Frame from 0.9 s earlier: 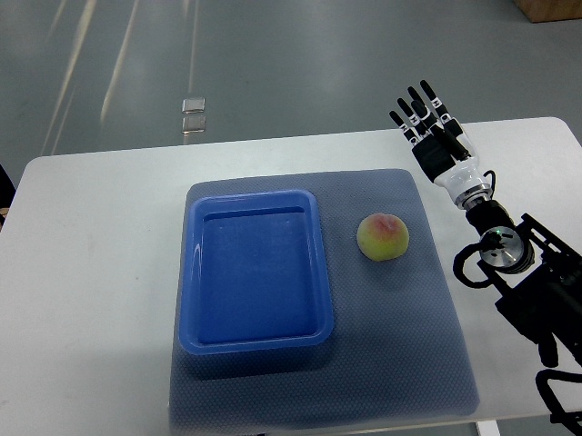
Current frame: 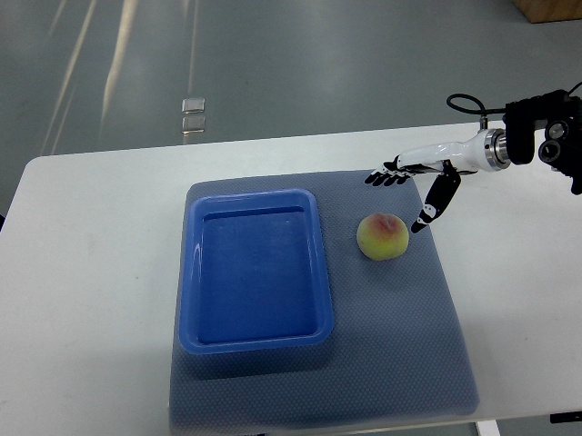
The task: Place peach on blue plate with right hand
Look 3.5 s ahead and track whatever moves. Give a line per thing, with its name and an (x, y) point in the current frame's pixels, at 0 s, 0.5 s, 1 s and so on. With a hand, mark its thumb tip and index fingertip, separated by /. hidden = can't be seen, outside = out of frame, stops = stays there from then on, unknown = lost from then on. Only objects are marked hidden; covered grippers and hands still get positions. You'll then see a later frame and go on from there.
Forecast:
yellow-red peach: (383, 236) (378, 223) (373, 211) (255, 208) (241, 263) stops
black and white robot hand: (415, 230)/(373, 183) (399, 230)/(365, 186) (383, 231)/(357, 189) (266, 230)/(236, 186) (253, 282)/(223, 243) (273, 243)/(242, 191) (348, 130)/(344, 76) (469, 114)/(442, 70)

